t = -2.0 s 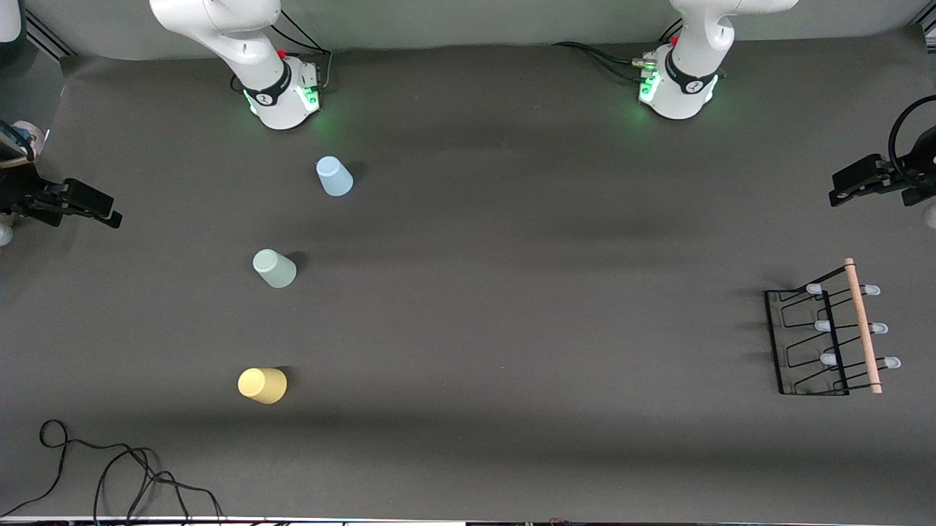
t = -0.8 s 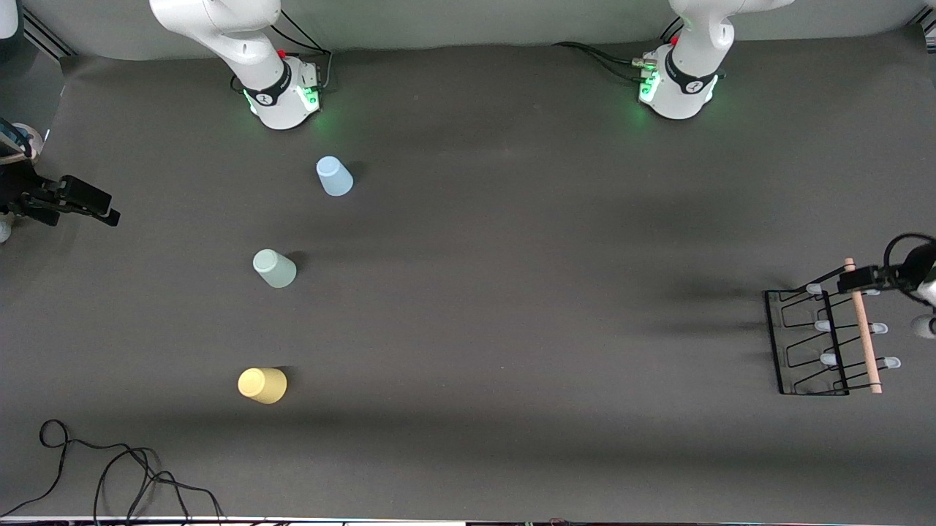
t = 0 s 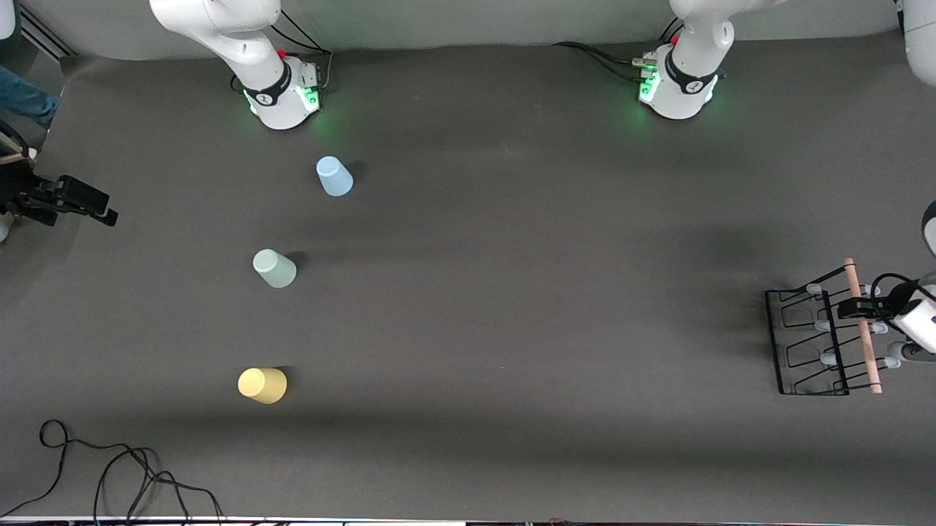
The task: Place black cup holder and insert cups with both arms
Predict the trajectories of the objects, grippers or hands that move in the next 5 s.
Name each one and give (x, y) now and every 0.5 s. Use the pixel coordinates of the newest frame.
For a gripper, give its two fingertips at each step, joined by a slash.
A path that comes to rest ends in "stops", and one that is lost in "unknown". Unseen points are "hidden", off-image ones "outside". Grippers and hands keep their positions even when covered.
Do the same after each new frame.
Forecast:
black wire cup holder with wooden handle: (829, 335) (832, 331) (835, 328) (762, 325) (648, 304) (587, 296) (539, 291) (491, 286) (480, 285) stops
robot's left gripper: (841, 314)/(877, 315) (843, 316)/(851, 316) (857, 311)/(862, 311) (789, 313)/(794, 313) (660, 290)/(665, 290) (559, 269)/(564, 269) (492, 268)/(496, 268) (472, 263)/(476, 263) (458, 266)/(484, 265) (480, 265)/(527, 264) (632, 274)/(688, 267)
robot's right gripper: (57, 220)/(113, 221) (58, 221)/(114, 220) (58, 222)/(115, 219) (60, 222)/(116, 220) (61, 223)/(117, 220) (63, 224)/(119, 221) (64, 225)/(120, 223) (66, 227)/(122, 224) (82, 232)/(137, 229) (153, 231)/(202, 225) (218, 257)/(259, 252)

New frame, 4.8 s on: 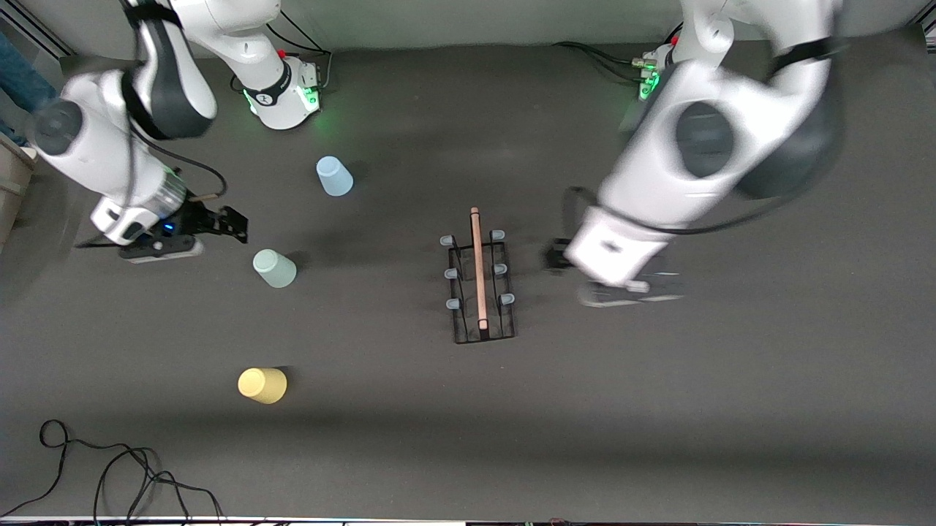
pale green cup: (273, 267) (273, 267) (264, 266) (247, 255) (335, 220) (426, 229) (443, 242) (448, 250) stops
robot's left gripper: (566, 271)/(620, 265) (760, 259)/(817, 255) (813, 241)/(880, 238) (811, 237)/(876, 236) (814, 239)/(876, 239) (804, 232)/(864, 232) (803, 226)/(865, 227) (810, 229)/(873, 229) (808, 236)/(871, 236) (815, 236)/(879, 236) (821, 235)/(886, 236)
robot's right gripper: (202, 247)/(245, 241) (243, 267)/(281, 262) (255, 264)/(282, 261) (227, 247)/(256, 246) (314, 205)/(343, 216) (420, 209)/(443, 228) (437, 224)/(458, 243) (436, 230)/(464, 258) (394, 221)/(430, 250) (231, 299)/(281, 308) (201, 374)/(247, 372)

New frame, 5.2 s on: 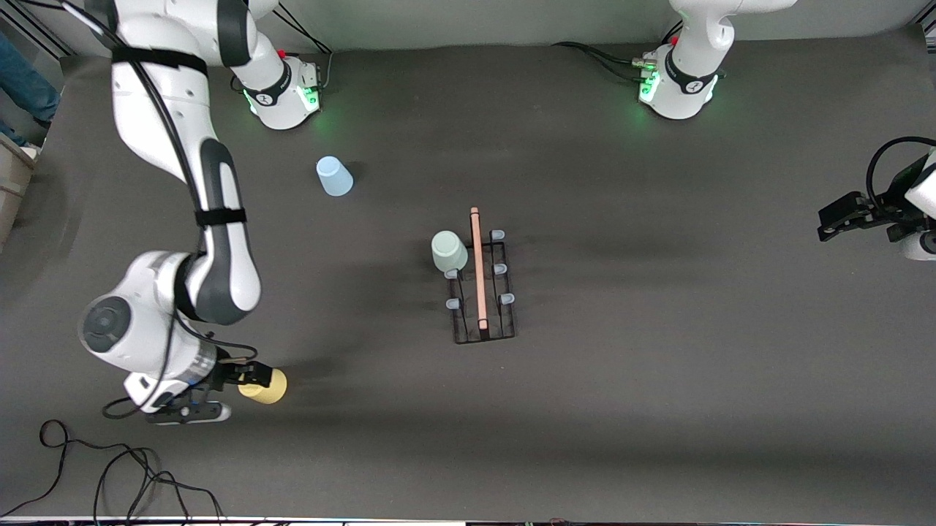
yellow cup: (262, 384) (262, 384) (259, 389) (319, 350) (381, 311) (424, 295) (445, 304) (453, 313) stops
robot's left gripper: (823, 235)/(888, 236) (826, 235)/(890, 236) (828, 235)/(894, 236) (836, 235)/(902, 235) (833, 237)/(898, 239) (854, 235)/(920, 238) (827, 237)/(893, 240) (827, 228)/(893, 231) (824, 229)/(892, 233) (813, 208)/(879, 208) (821, 208)/(890, 208)
robot's right gripper: (222, 386)/(265, 383) (240, 382)/(279, 378) (241, 385)/(270, 382) (233, 334)/(266, 338) (352, 282)/(379, 302) (430, 277)/(452, 300) (437, 289)/(458, 311) (442, 297)/(468, 323) (424, 272)/(456, 306) (319, 224)/(365, 251) (176, 214)/(227, 227)

